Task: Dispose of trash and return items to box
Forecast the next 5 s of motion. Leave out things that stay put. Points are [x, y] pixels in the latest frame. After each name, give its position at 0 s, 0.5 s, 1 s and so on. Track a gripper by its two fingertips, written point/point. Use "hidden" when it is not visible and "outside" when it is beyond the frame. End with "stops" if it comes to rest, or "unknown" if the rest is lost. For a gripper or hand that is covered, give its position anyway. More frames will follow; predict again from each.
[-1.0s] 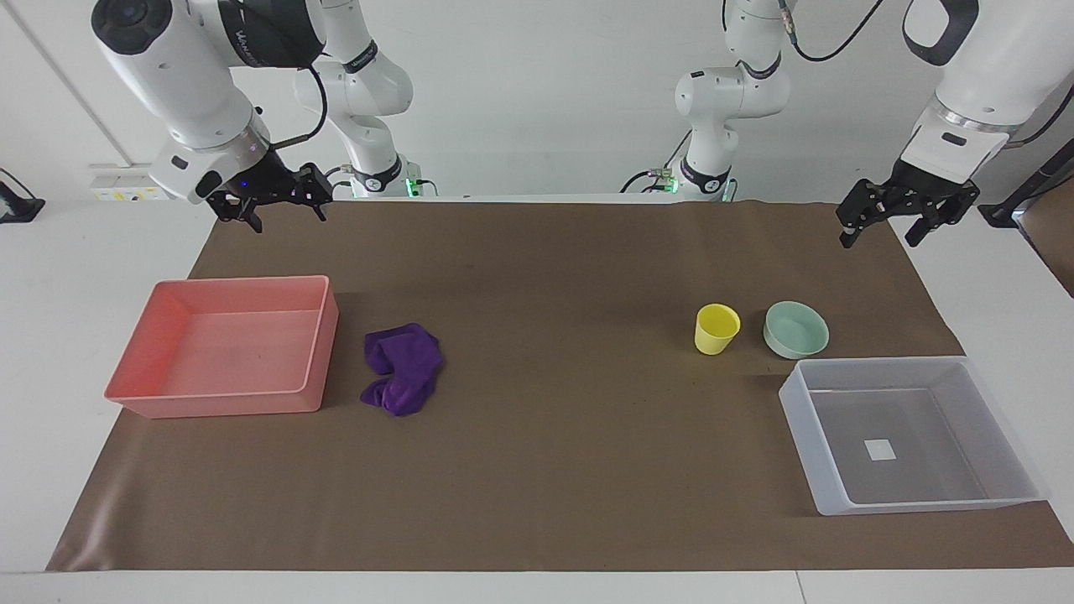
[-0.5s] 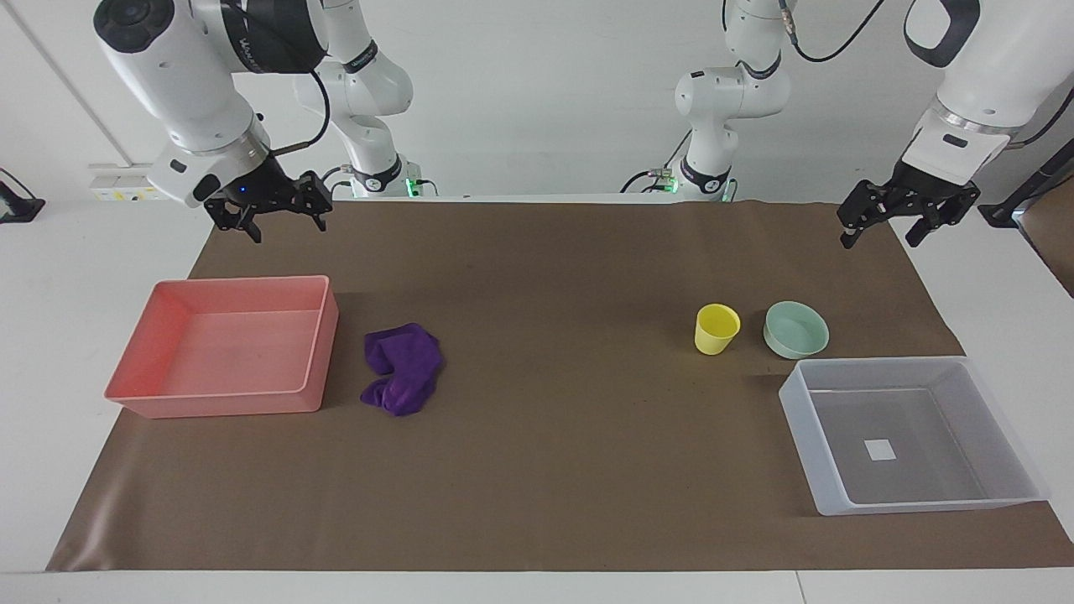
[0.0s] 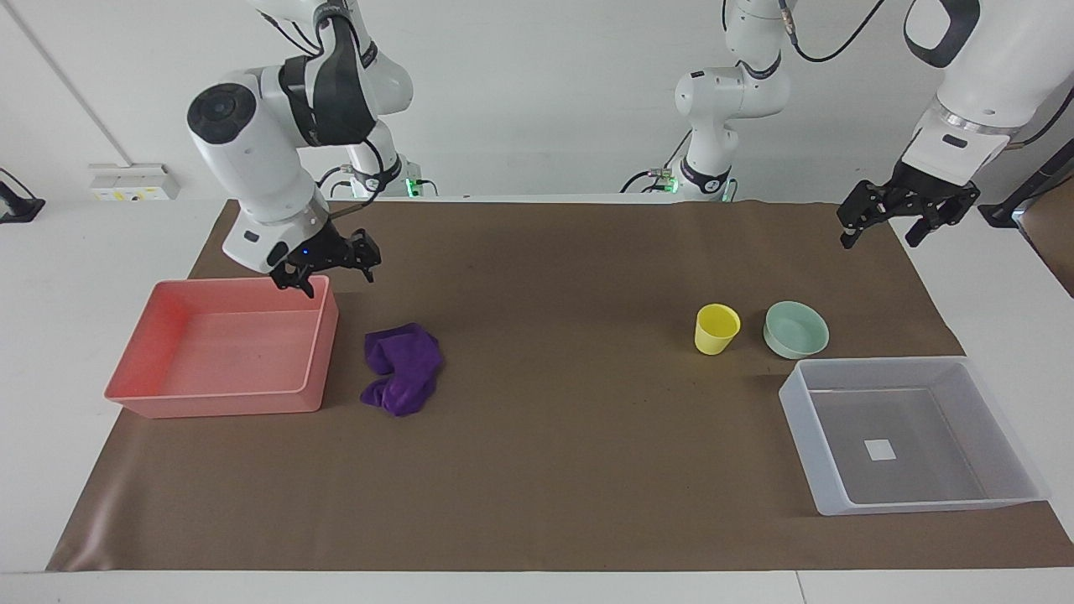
purple cloth: [401, 367] [401, 367] [400, 370] [353, 347] [299, 327] [262, 335] [277, 349] stops
pale green bowl: [795, 329] [795, 329] [795, 329] [795, 329] [806, 325] [827, 315] [880, 419] [877, 450] stops
robot's left gripper: [852, 243]/[912, 241] [842, 271]/[897, 267] [805, 311]/[850, 306] [799, 334]/[840, 328] [804, 341]/[820, 338] [857, 304]/[857, 304] [916, 407]/[917, 407] [900, 430]/[913, 426] [831, 327]/[877, 314] [718, 320]/[758, 310] [738, 322]/[742, 321]
robot's right gripper: [315, 295]/[369, 281] [360, 348]/[408, 333] [392, 374]/[415, 367] [372, 352]/[376, 351] [277, 307]/[281, 306] [258, 327]/[262, 326] [259, 332]/[298, 323] [279, 301]/[326, 293] [252, 240]/[306, 232] [250, 226]/[309, 218] [254, 223]/[312, 214]

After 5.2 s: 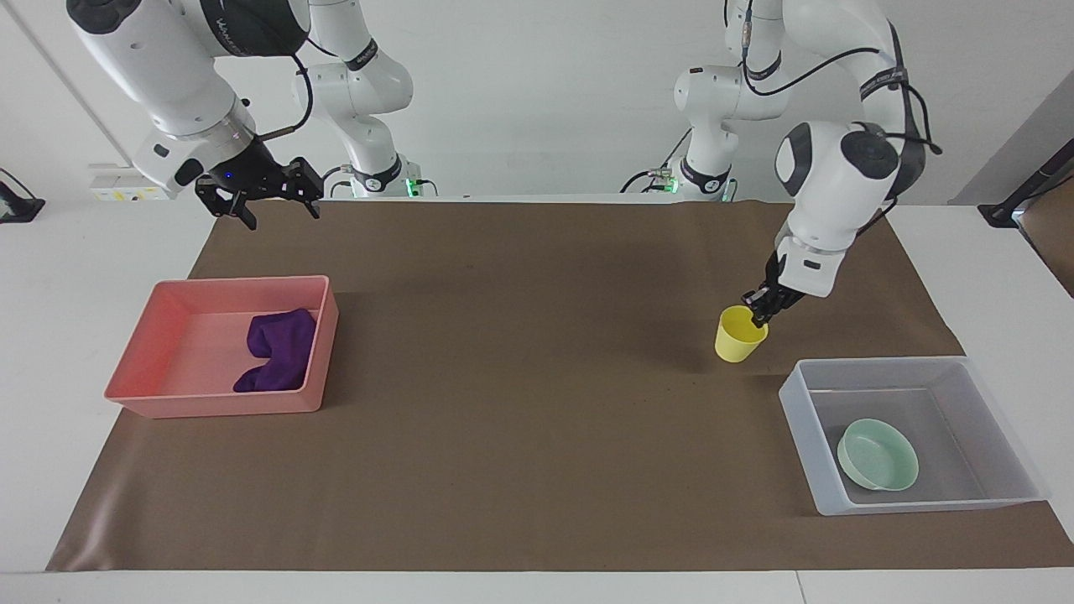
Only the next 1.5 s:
yellow cup: [740, 334] [848, 400] [899, 445] [899, 450]
robot's left gripper: [761, 324]/[762, 324] [923, 391]/[923, 390] [903, 429]/[912, 421] [839, 305]/[885, 292]

